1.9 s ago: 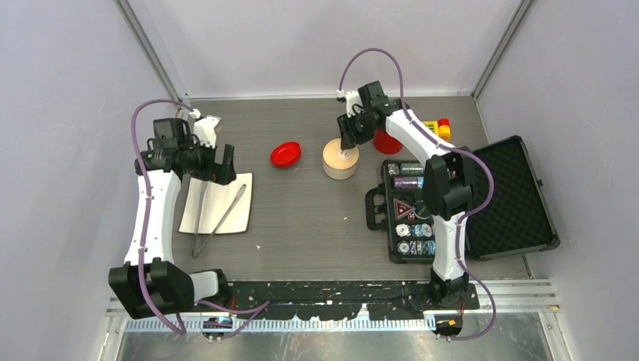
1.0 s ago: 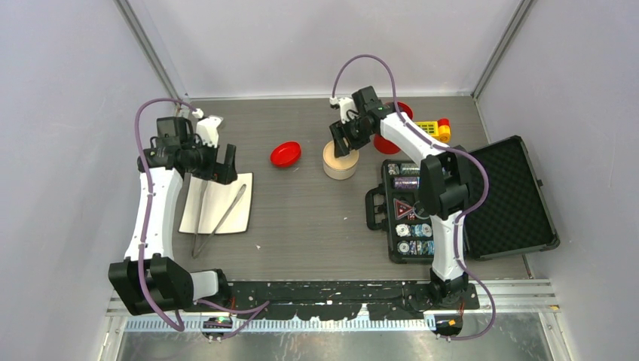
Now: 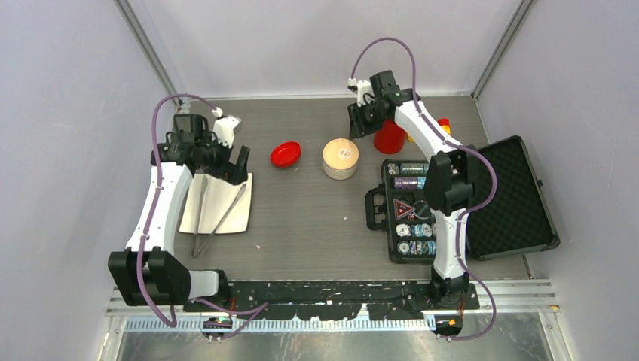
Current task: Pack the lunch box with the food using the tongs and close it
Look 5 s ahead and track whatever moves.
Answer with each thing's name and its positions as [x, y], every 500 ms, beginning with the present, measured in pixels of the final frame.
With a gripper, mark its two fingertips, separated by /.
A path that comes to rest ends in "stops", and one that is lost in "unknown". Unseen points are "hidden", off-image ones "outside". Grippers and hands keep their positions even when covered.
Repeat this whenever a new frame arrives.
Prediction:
round beige container: [340, 159] [340, 159] [336, 162] [321, 186] [305, 199] [303, 200] [279, 209] [273, 211] stops
robot's left gripper: [222, 165]/[247, 177] [225, 162]/[250, 175] [230, 162]/[254, 176] [245, 179]/[266, 195] [286, 186]/[298, 206] [292, 186]/[301, 204] [259, 198]/[269, 215] [253, 174]/[270, 191] [273, 147]/[287, 158] [289, 154]/[300, 161] [297, 158]/[298, 159]
robot's right gripper: [350, 139]/[358, 136] [349, 146]/[352, 145] [348, 150]/[349, 150] [334, 172]/[334, 171] [316, 183]/[317, 182] [314, 184]/[315, 184] [290, 191]/[290, 191] [292, 169]/[300, 167] [334, 119]/[347, 119] [345, 129]/[359, 131] [343, 123]/[356, 126]

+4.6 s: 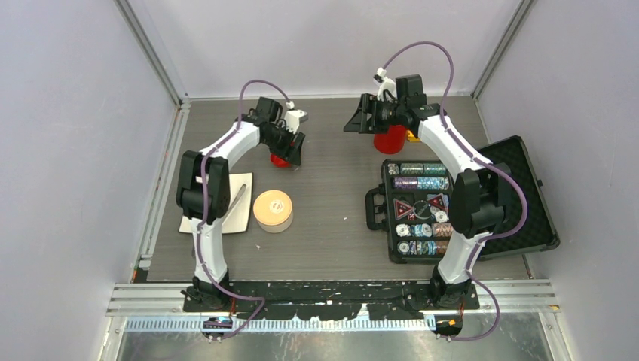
red lid with metal handle: [286, 154] [287, 146] [272, 95] [274, 80] [278, 77] [279, 76] [282, 76] [313, 86] [365, 95] [392, 102] [401, 106]
robot's left gripper: [291, 157]/[300, 163] [299, 155]/[300, 155] [280, 86]/[280, 86] [283, 76]/[283, 75] [281, 72]/[281, 72] [285, 71]/[285, 71] [283, 67]/[284, 65] [275, 89]/[287, 81] [269, 105]/[287, 102] [270, 111]/[287, 108] [269, 113]/[287, 111]
robot's right gripper: [345, 129]/[359, 131] [342, 116]/[354, 121] [336, 75]/[343, 89] [310, 77]/[315, 92] [290, 71]/[293, 81] [287, 71]/[289, 77] [286, 72]/[286, 73] [324, 79]/[325, 80] [377, 87]/[378, 87] [404, 97]/[406, 97] [400, 98]/[402, 98]

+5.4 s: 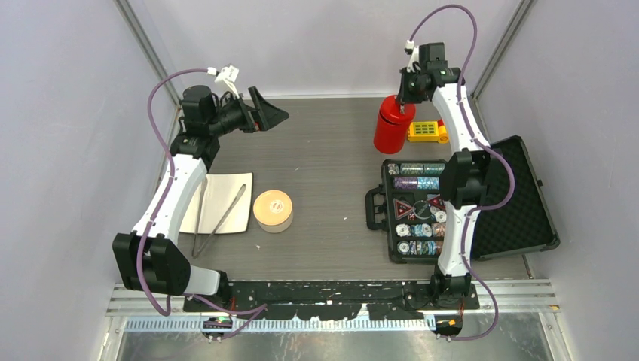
red lid with metal handle: [397, 110] [395, 112] [394, 111] [393, 111] [391, 113] [383, 116] [359, 131] [335, 157] [326, 174] [317, 190] [313, 196]
red cylindrical lunch box: [392, 128] [392, 127] [391, 127] [390, 127] [388, 127] [380, 131] [357, 145] [334, 171] [326, 188] [317, 204] [315, 210]
robot's left gripper: [269, 115]/[287, 113] [270, 115]/[288, 113] [270, 115]/[288, 113] [270, 115]/[288, 113] [270, 115]/[288, 113] [269, 115]/[287, 113] [264, 116]/[281, 111] [255, 120]/[272, 112] [236, 130]/[255, 121] [232, 139]/[253, 132] [232, 141]/[253, 135]
robot's right gripper: [398, 102]/[400, 102] [395, 105]/[397, 105] [394, 104]/[396, 104] [393, 103]/[395, 103] [390, 107]/[391, 107] [386, 108]/[387, 108] [357, 119]/[359, 119] [326, 159]/[328, 158] [311, 189]/[312, 187] [313, 194]/[318, 186] [315, 199]/[320, 190]

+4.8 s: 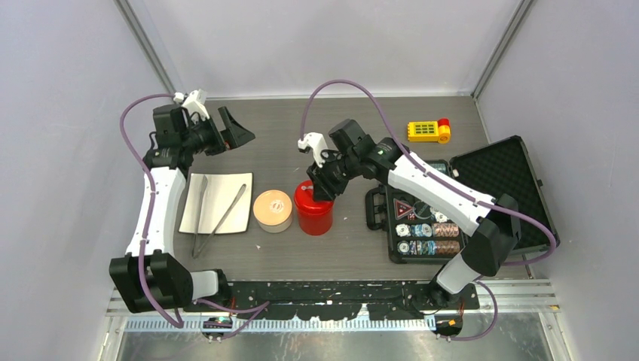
red lid with metal handle: [313, 196] [313, 196] [313, 196] [313, 197] [313, 197] [314, 191] [317, 175] [314, 169] [313, 166] [314, 168] [318, 174]
red cylindrical lunch box: [315, 210] [315, 210] [315, 210] [315, 210] [315, 210] [316, 203] [319, 193] stops
robot's right gripper: [315, 198]/[319, 190] [316, 198]/[321, 189] [315, 193]/[322, 180] [314, 196]/[318, 188] [316, 199]/[317, 195] [315, 196]/[315, 196] [312, 185]/[312, 185] [307, 170]/[308, 170] [310, 160]/[310, 160] [313, 162]/[314, 162] [317, 170]/[317, 170]

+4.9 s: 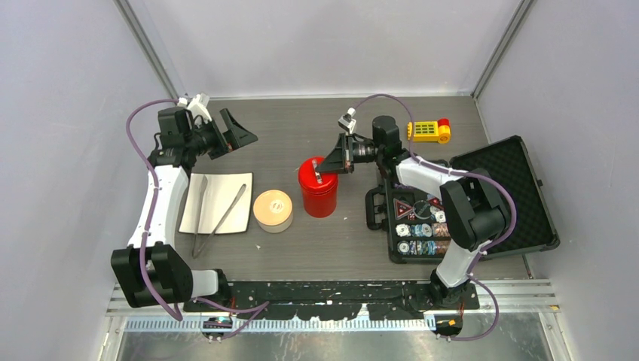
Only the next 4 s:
red lid with metal handle: [318, 174] [318, 174] [319, 178] [319, 179] [319, 179] [319, 179] [319, 182] [319, 189] [318, 192]
robot's right gripper: [317, 170]/[317, 170] [317, 170]/[317, 170] [319, 174]/[319, 174] [320, 175]/[321, 178] [322, 175]/[326, 178] [331, 146]/[338, 150] [326, 155]/[333, 161] [321, 177]/[325, 180] [325, 172]/[331, 175]

